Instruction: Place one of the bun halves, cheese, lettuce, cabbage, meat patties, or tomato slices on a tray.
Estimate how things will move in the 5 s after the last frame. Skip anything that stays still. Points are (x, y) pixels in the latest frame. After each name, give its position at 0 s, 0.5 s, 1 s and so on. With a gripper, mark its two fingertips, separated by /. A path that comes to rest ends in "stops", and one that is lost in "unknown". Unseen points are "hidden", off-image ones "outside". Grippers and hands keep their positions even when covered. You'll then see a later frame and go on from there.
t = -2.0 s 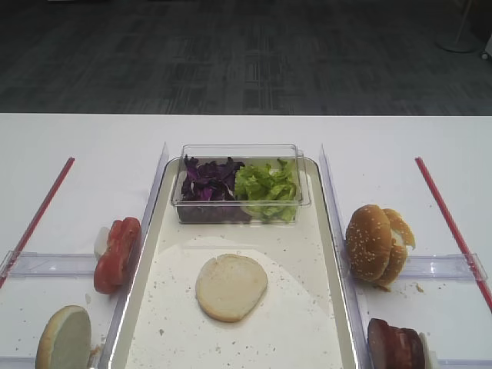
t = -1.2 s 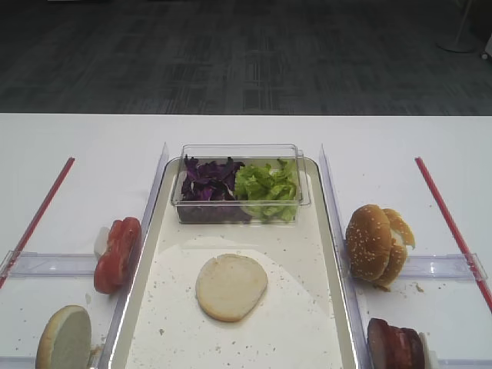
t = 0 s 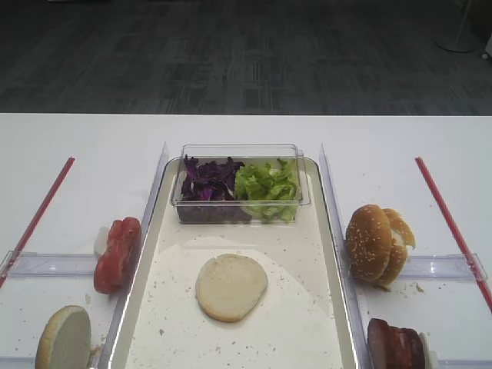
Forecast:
robot's right gripper: outside outside outside (467, 158)/outside (430, 153)/(479, 153) (423, 155)/(470, 155) (408, 146)/(452, 148) (344, 129)/(384, 125) (274, 154)/(311, 143) (237, 161)/(274, 148) (237, 158)/(274, 145)

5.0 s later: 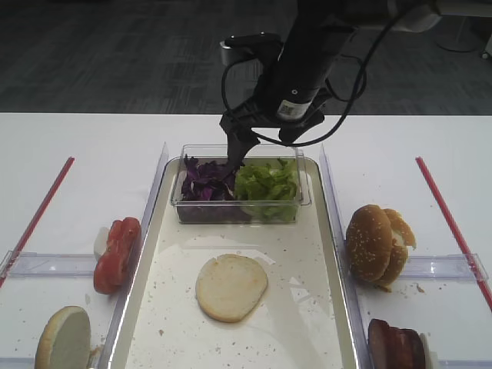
green lettuce leaf: (264, 184) (264, 184) (264, 184) (263, 185) (262, 186) (262, 185) (260, 180) (255, 168) (249, 156) (246, 142) (218, 110)
robot's right gripper: (236, 158)/(273, 145) (241, 166)/(271, 156) (242, 179)/(271, 168) (246, 185)/(270, 176) (253, 185)/(266, 180) (260, 184)/(262, 183) (260, 175)/(263, 174) (253, 149)/(256, 148) (247, 134)/(250, 133) (246, 110)/(249, 109) (219, 77)/(222, 77)

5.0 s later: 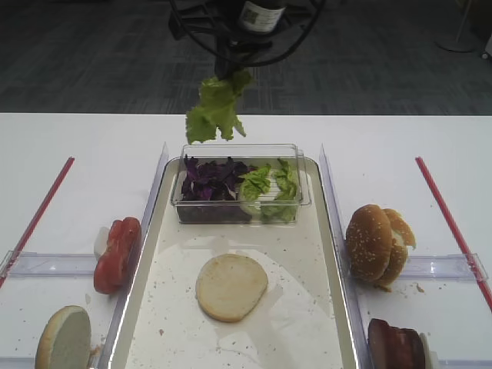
green lettuce leaf: (216, 108) (241, 157) (222, 238) (220, 255) (228, 275) (225, 288) (224, 289) (223, 287) (223, 284) (228, 273) (228, 273)
robot's right gripper: (216, 78)/(220, 77) (235, 126)/(238, 125) (212, 205)/(216, 203) (206, 225)/(210, 223) (216, 245)/(220, 242) (216, 262)/(220, 260) (219, 265)/(222, 262) (218, 261)/(222, 257) (209, 260)/(231, 242) (199, 267)/(238, 235) (200, 267)/(238, 235)

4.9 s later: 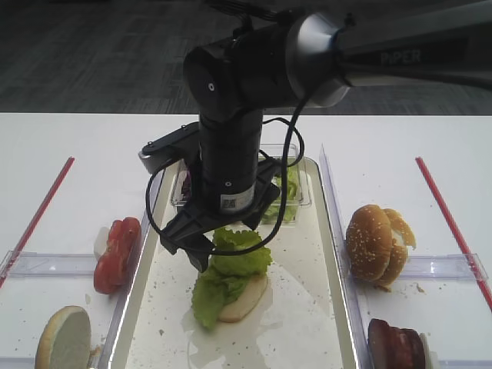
robot's right gripper: (199, 267)/(238, 235) (202, 268)/(240, 235) (198, 236)/(236, 203) (192, 223)/(230, 191) (205, 215)/(239, 185) (275, 171)/(308, 153) (350, 144)/(385, 133) (409, 133)/(448, 127) (414, 132)/(453, 127) (424, 140)/(465, 135) (461, 142)/outside

